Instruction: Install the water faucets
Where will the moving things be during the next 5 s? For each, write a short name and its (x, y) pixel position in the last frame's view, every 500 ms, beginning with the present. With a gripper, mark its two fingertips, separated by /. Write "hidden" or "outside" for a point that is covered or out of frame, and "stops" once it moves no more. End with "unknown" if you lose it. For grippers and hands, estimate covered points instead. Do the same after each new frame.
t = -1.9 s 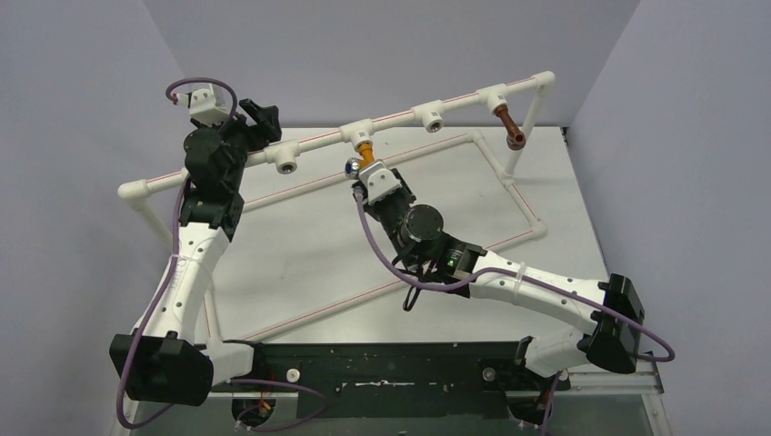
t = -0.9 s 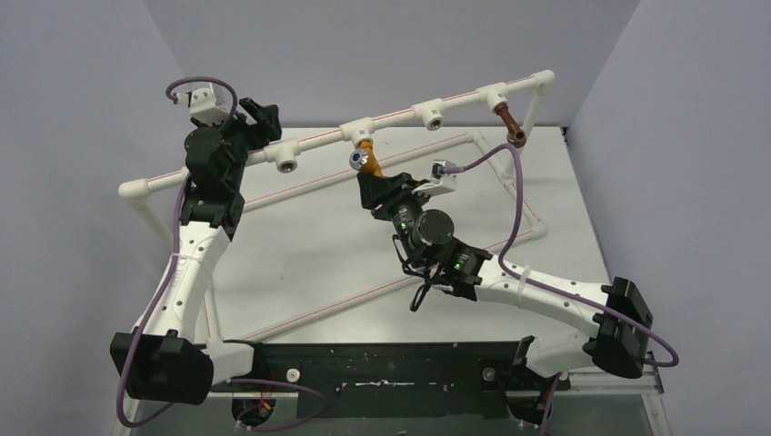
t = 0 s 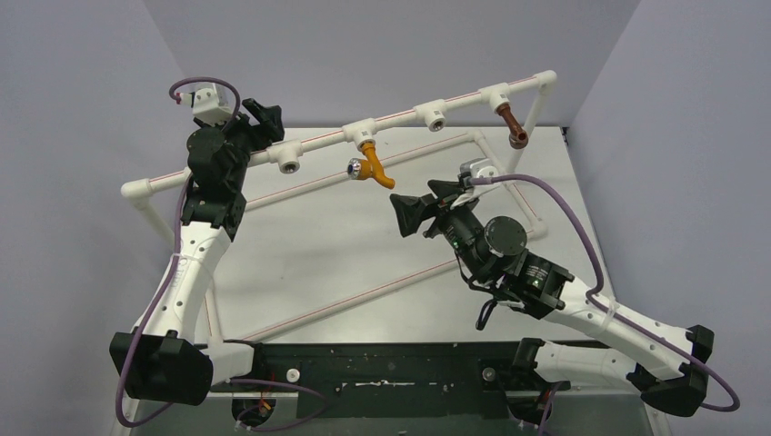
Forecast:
orange faucet: (370, 167) (370, 167) (370, 167) (369, 165) (369, 162) (376, 157) (383, 160) stops
robot's right gripper: (394, 194)/(427, 181) (392, 200)/(419, 167) (372, 196)/(386, 165) (366, 173)/(378, 152) (367, 163)/(372, 156) (372, 158)/(382, 155) (379, 158)/(385, 161) (379, 163)/(381, 169) (377, 173)/(386, 192) (401, 180)/(421, 192) (409, 184)/(444, 168)

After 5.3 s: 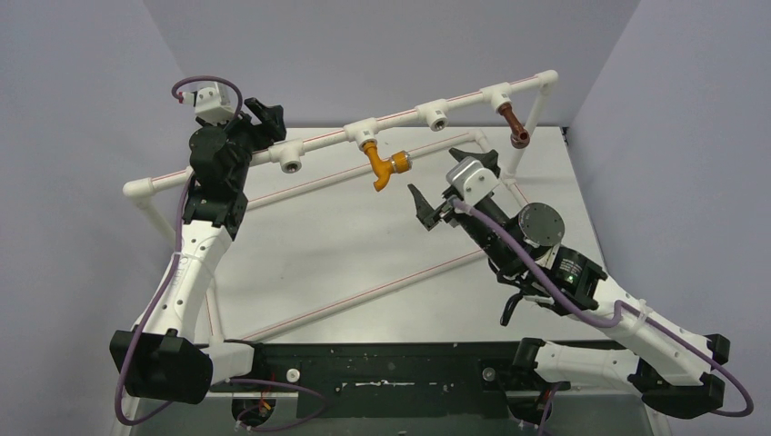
robot's right gripper: (411, 182)/(446, 151) (398, 194)/(408, 157) (386, 185)/(382, 159) (381, 166)/(381, 162) (378, 168)/(381, 163) (375, 169)/(383, 165) (377, 169)/(385, 170) (380, 168)/(384, 172) (380, 169)/(383, 174) (390, 170)/(401, 186) (424, 178)/(452, 178)

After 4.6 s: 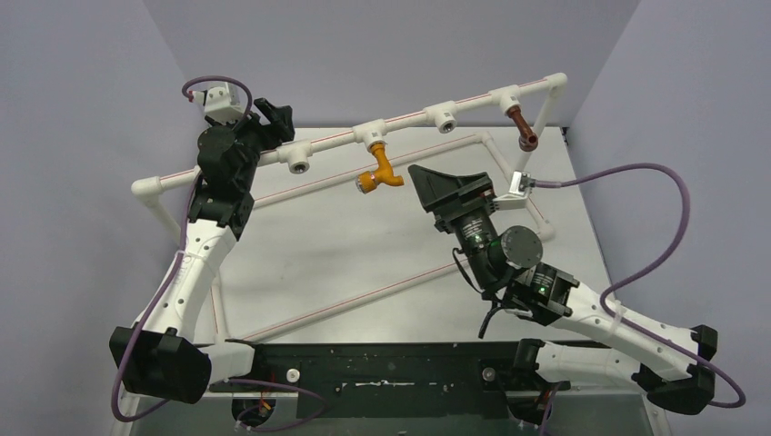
orange faucet: (378, 173) (378, 173) (378, 173) (378, 173) (378, 172) (377, 171) (380, 163) (389, 163) (396, 165) stops
robot's right gripper: (411, 168)/(423, 183) (419, 179)/(454, 165) (397, 201)/(419, 162) (389, 196)/(388, 166) (381, 183)/(379, 164) (380, 173)/(380, 169) (381, 171)/(388, 167) (390, 170)/(397, 171) (396, 173)/(398, 177) (386, 176)/(393, 190) (418, 178)/(441, 187)

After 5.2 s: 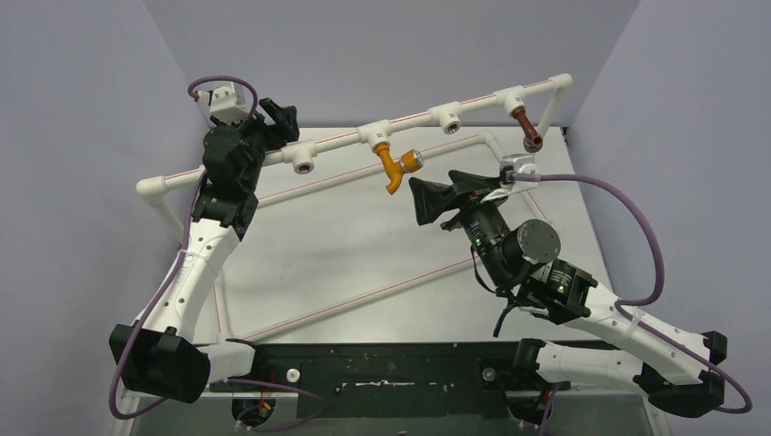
robot's right gripper: (413, 178)/(448, 171) (405, 197)/(430, 159) (414, 202)/(408, 174) (402, 185)/(392, 164) (396, 169)/(395, 167) (391, 172)/(396, 166) (386, 171)/(394, 169) (387, 171)/(393, 172) (385, 166)/(387, 170) (384, 164)/(386, 175) (400, 167)/(409, 184)

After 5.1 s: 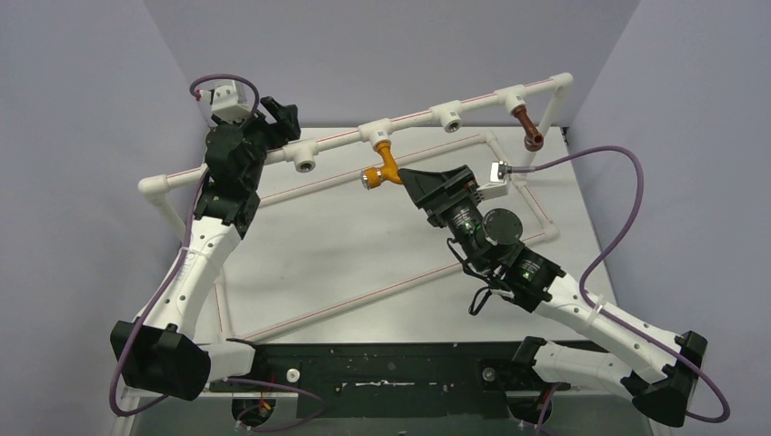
orange faucet: (384, 170) (384, 170) (384, 170) (384, 170) (383, 169) (382, 168) (388, 161) (394, 160) stops
robot's right gripper: (402, 171)/(414, 185) (409, 176)/(441, 164) (411, 189)/(435, 153) (392, 199)/(399, 165) (387, 182)/(388, 160) (386, 170)/(388, 165) (387, 167)/(396, 162) (396, 163)/(401, 165) (394, 167)/(397, 173) (404, 167)/(412, 182) (425, 167)/(447, 175)

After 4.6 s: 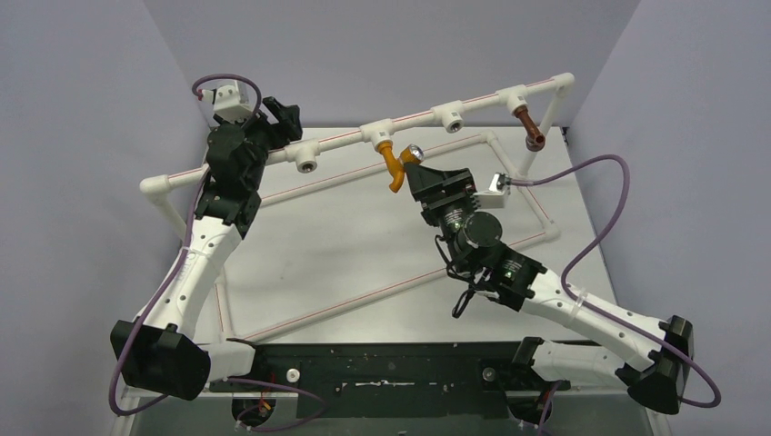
robot's right gripper: (409, 166)/(418, 182) (423, 168)/(449, 173) (412, 173)/(444, 170) (391, 172)/(415, 176) (388, 163)/(402, 169) (388, 163)/(392, 166) (388, 163)/(392, 167) (373, 171)/(389, 178) (396, 196)/(430, 190) (481, 203)/(522, 200) (478, 223)/(521, 218)

